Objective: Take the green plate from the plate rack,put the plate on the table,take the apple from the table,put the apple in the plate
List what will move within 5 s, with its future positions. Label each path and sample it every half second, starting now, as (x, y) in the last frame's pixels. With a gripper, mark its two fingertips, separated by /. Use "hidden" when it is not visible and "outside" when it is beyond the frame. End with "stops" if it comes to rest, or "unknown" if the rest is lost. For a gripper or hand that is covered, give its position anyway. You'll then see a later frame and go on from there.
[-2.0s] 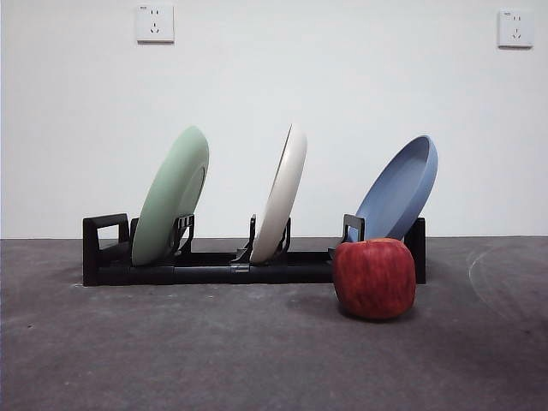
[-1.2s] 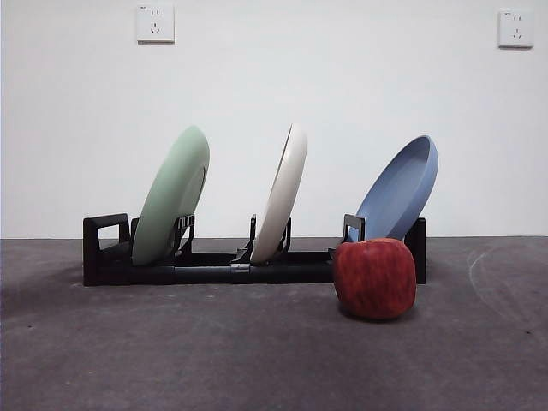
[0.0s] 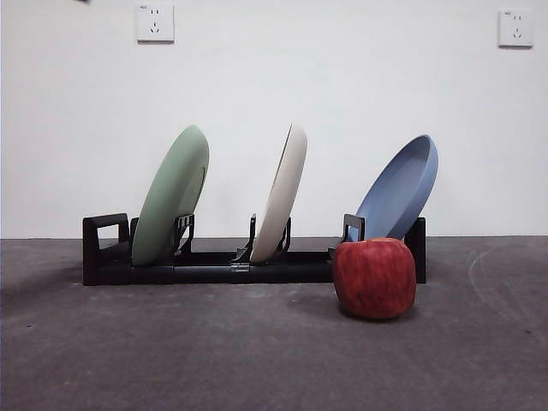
green plate: (171, 196) (171, 196) (171, 196) (172, 181) (174, 116) hidden (81, 3) (85, 72) (101, 187) (108, 282) (112, 311)
left gripper: outside (150, 106)/(203, 73) (170, 147)/(218, 129) (181, 124)/(207, 123) (184, 65)/(207, 69) outside outside outside (136, 143)/(152, 156) (160, 271)/(176, 286) (155, 286)/(198, 298)

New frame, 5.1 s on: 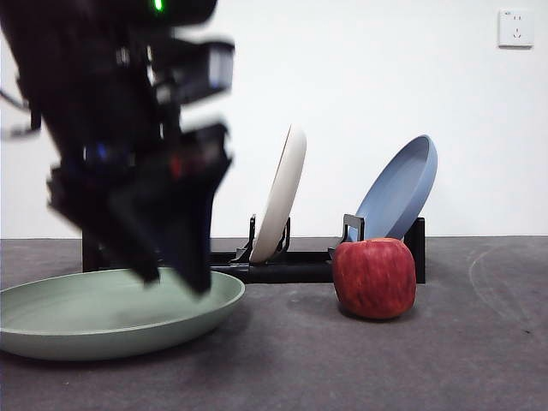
red apple: (374, 278) (374, 278) (374, 278) (374, 278) (378, 276) (386, 270) (241, 154) (151, 130) (122, 240) (127, 268) (121, 278)
right gripper: outside (392, 3)/(450, 48) (329, 141)/(405, 145) (329, 226)/(403, 221) (344, 247)/(415, 246) (357, 263)/(424, 253) (211, 143)/(280, 157) (117, 118)/(192, 139) (84, 237)/(170, 234) (90, 271)/(174, 257) (83, 287)/(172, 273)

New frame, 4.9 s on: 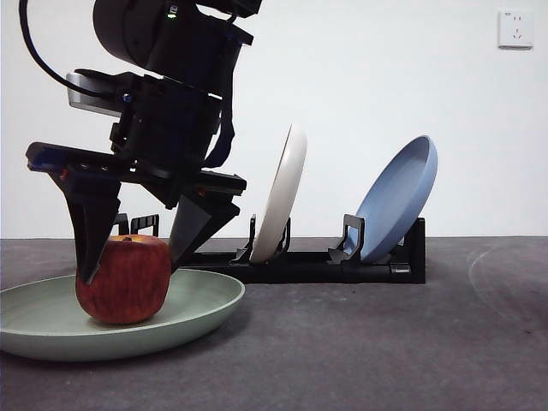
red apple: (123, 278) (112, 278) stops
right gripper: (86, 283)/(170, 269) (75, 300)/(182, 285) (79, 179)/(183, 188) (111, 50)/(206, 85) outside outside outside outside outside outside outside

